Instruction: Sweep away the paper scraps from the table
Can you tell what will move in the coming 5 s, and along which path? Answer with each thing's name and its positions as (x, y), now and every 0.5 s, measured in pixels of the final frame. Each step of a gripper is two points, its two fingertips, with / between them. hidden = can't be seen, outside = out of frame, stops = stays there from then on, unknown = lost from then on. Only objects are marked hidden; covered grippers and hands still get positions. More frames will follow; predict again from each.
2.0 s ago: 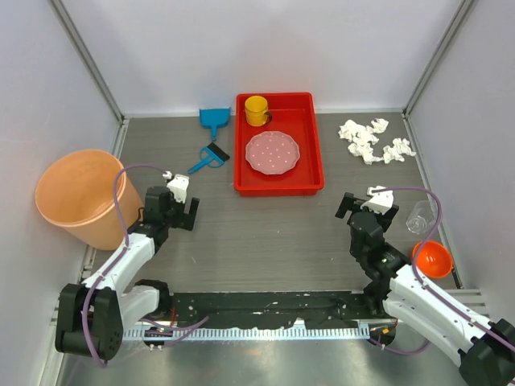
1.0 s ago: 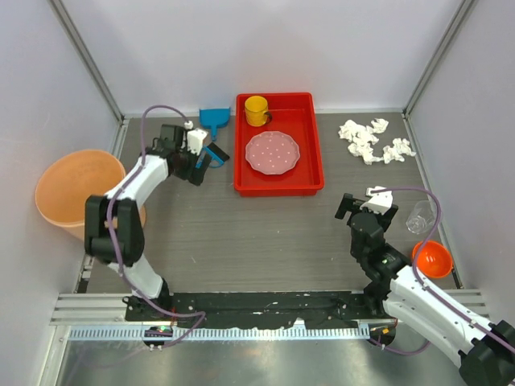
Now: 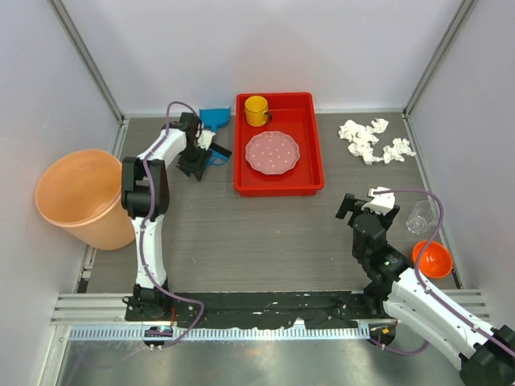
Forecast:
blue hand brush: (213, 158) (213, 157) (204, 147) (189, 132) (184, 131) (188, 135) (202, 145) (242, 179) (243, 200) (239, 204) (238, 204)
robot's left gripper: (190, 175)/(200, 179) (197, 168)/(204, 170) (202, 176)/(203, 176) (192, 153)/(194, 152) (192, 156)/(193, 155) (194, 159)/(196, 159) (188, 170)/(209, 168) (207, 185)/(220, 209) (224, 187)/(233, 213) (236, 203)/(237, 206) (234, 205)/(235, 207)
robot's right gripper: (348, 199)/(377, 206) (348, 199)/(378, 206) (341, 199)/(368, 203) (269, 169)/(289, 166) (200, 133)/(223, 129) (189, 132)/(210, 130) (209, 139)/(210, 139) (244, 175)/(245, 174) (239, 198)/(239, 197) (233, 199)/(233, 197) (270, 193)/(276, 168)

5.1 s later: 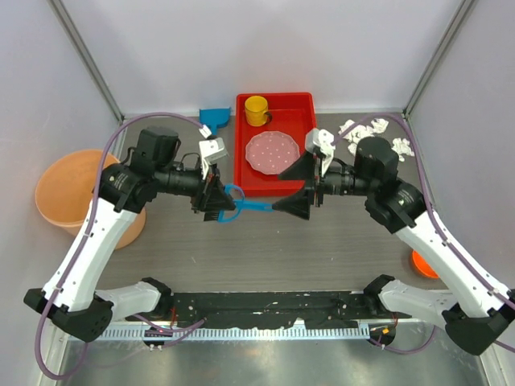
blue hand brush: (238, 204) (244, 165) (244, 162) (250, 159) (280, 152) (322, 160) (340, 164) (343, 162) (355, 154) (366, 132) (366, 139)
blue dustpan: (214, 121) (214, 121) (214, 121) (214, 121) (214, 121) hidden (220, 122) (219, 121) (217, 121) (215, 148) (214, 182)
robot's left gripper: (235, 203)/(235, 205) (241, 164)/(242, 164) (242, 159)/(243, 160) (243, 159)/(243, 159) (202, 139)/(228, 150) (196, 140)/(221, 149) (200, 132)/(223, 138) (207, 137)/(226, 137) (215, 137)/(216, 137) (201, 143)/(203, 143) (189, 181)/(191, 183)
robot's right gripper: (274, 204)/(278, 176) (281, 161)/(287, 151) (270, 147)/(274, 146) (269, 142)/(270, 142) (306, 137)/(308, 137) (335, 149)/(337, 149) (348, 152)/(351, 152) (348, 149)/(351, 149) (360, 141)/(362, 141) (379, 103)/(382, 103) (366, 125)/(367, 124)

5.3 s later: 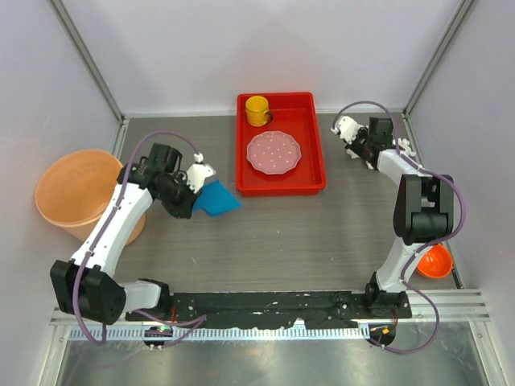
blue hand brush: (366, 143) (356, 180) (366, 150) (360, 147) (352, 172) (344, 202) (355, 212) (337, 218) (322, 223) (315, 214) (333, 220)
blue dustpan: (214, 199) (236, 232) (244, 238) (241, 240) (244, 238) (249, 236) (258, 248) (266, 241) (273, 234) (275, 235) (279, 240)
crumpled paper scrap: hidden hidden (348, 161) (348, 161) (339, 187) (330, 218) (329, 220) (314, 223) (299, 231) (282, 238) (278, 246)
crumpled paper scrap: (360, 154) (352, 194) (349, 206) (349, 207) (347, 220) (345, 236) (345, 236) (335, 242) (329, 245) (325, 244) (323, 243)
robot's left gripper: (188, 214)/(190, 216) (209, 235)/(209, 238) (215, 241)/(216, 243) (211, 244)/(212, 246) (213, 239)/(213, 242) (219, 236)/(219, 238) (228, 245)/(228, 248) (238, 240)/(239, 243) (244, 236)/(244, 238) (246, 236)/(246, 238) (249, 242)/(250, 244)
robot's right gripper: (359, 147)/(360, 145) (339, 173)/(340, 171) (357, 145)/(359, 144) (344, 138)/(345, 137) (333, 167)/(334, 165) (341, 188)/(342, 187) (360, 194)/(363, 194) (344, 201)/(346, 200) (324, 209)/(326, 209) (300, 213)/(301, 212) (348, 196)/(350, 196)

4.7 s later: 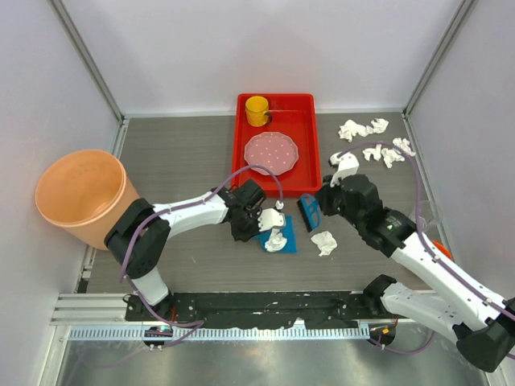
blue hand brush: (312, 211) (348, 227) (337, 240) (312, 233) (317, 223) (348, 203) (358, 196) (343, 202) (337, 205) stops
blue dustpan: (276, 235) (282, 244) (286, 246) (290, 238) (292, 229) (294, 211) (265, 178) (195, 155) (138, 148) (85, 160) (62, 171)
crumpled paper scrap: (275, 240) (281, 251) (286, 252) (286, 245) (285, 238) (287, 221) (258, 190) (192, 164) (140, 155) (92, 165) hidden
crumpled paper scrap: (323, 243) (323, 243) (320, 243) (298, 235) (293, 224) (295, 204) (263, 171) (189, 145) (149, 135) hidden hidden
robot's left gripper: (246, 238)/(247, 240) (252, 244)/(252, 247) (256, 246)/(256, 249) (259, 240)/(259, 243) (258, 235)/(259, 238) (265, 224)/(266, 227) (229, 191)/(231, 193) (165, 179)/(168, 180) (125, 182)/(129, 182) (73, 198)/(77, 197) (47, 218)/(51, 218)
robot's right gripper: (316, 195)/(319, 194) (355, 205)/(358, 205) (342, 219)/(344, 219) (315, 215)/(317, 215) (324, 198)/(326, 198) (358, 181)/(360, 181) (363, 179)/(366, 179) (341, 185)/(344, 184) (336, 187)/(338, 186) (335, 190)/(338, 189) (330, 189)/(332, 188)

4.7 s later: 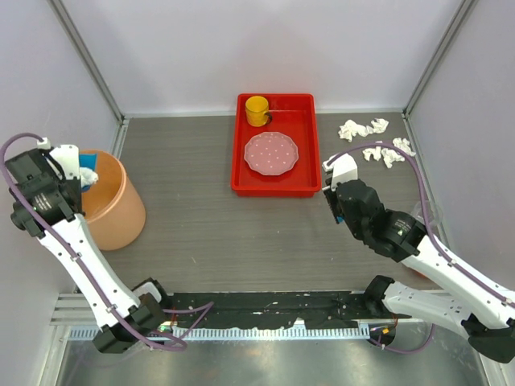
blue hand brush: (338, 207) (335, 206) (333, 205) (339, 197) (369, 152) (393, 127) (398, 145) (363, 164) (351, 185) (356, 165) (345, 193)
blue dustpan: (80, 171) (51, 171) (26, 167) (36, 145) (139, 154) (210, 208) (230, 230) (232, 226) (230, 225) (236, 240) (244, 244)
crumpled paper scrap: (373, 152) (373, 152) (373, 152) (373, 152) hidden (373, 152) hidden hidden hidden (335, 154) (335, 154)
crumpled paper scrap: (392, 157) (392, 157) (392, 157) (392, 157) (392, 157) hidden hidden hidden (336, 202) (336, 202) (316, 213)
crumpled paper scrap: (403, 147) (403, 147) (403, 147) (403, 147) (403, 147) hidden (403, 147) (370, 159) hidden (347, 182) (336, 205)
robot's left gripper: (65, 211)/(69, 211) (36, 217)/(40, 218) (14, 205)/(17, 207) (11, 183)/(15, 185) (131, 174)/(133, 176) (184, 229)/(185, 231) (202, 241)/(203, 243) (203, 237)/(204, 239) (200, 236)/(201, 238) (204, 247)/(205, 249) (212, 251)/(212, 253)
robot's right gripper: (334, 189)/(336, 188) (329, 189)/(331, 188) (327, 189)/(330, 188) (333, 182)/(336, 181) (378, 131)/(380, 131) (385, 116)/(387, 115) (383, 133)/(384, 131) (349, 155)/(350, 153) (342, 172)/(344, 171) (353, 148)/(355, 147) (332, 180)/(333, 178)

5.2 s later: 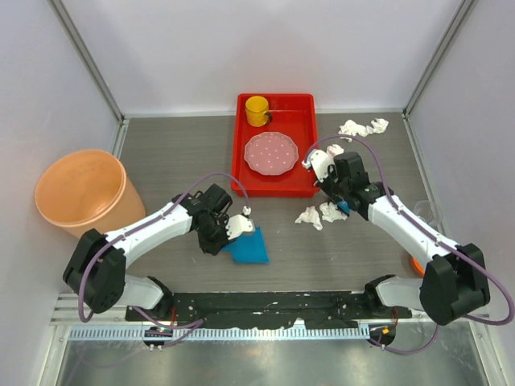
blue hand brush: (341, 203) (344, 206) (340, 216) (322, 220) (323, 213) (350, 192) (366, 188) (371, 190) (365, 196) (361, 198) (361, 197)
blue dustpan: (246, 245) (259, 235) (271, 224) (286, 222) (295, 223) (304, 220) (298, 202) (256, 163) (176, 131) (114, 136) (85, 162)
crumpled paper scrap: (309, 217) (304, 221) (303, 222) (298, 226) (300, 226) (302, 220) (296, 203) (253, 164) (175, 133) (114, 138) (89, 161)
crumpled paper scrap: (332, 212) (325, 224) (322, 228) (308, 229) (308, 230) (319, 224) (313, 207) (270, 163) (189, 126) (126, 130) (98, 155)
robot's left gripper: (216, 251)/(216, 253) (226, 241)/(226, 244) (242, 220)/(242, 222) (257, 223)/(257, 225) (265, 224)/(266, 226) (274, 228)/(275, 230) (271, 220)/(271, 222) (235, 188)/(237, 190) (152, 157)/(155, 157) (104, 174)/(108, 174) (73, 201)/(76, 202)
robot's right gripper: (329, 188)/(330, 186) (341, 186)/(343, 186) (350, 201)/(352, 201) (326, 201)/(328, 201) (332, 195)/(334, 196) (360, 176)/(362, 176) (381, 172)/(384, 172) (379, 174)/(382, 174) (367, 177)/(370, 177) (362, 179)/(365, 179) (361, 179)/(364, 178)

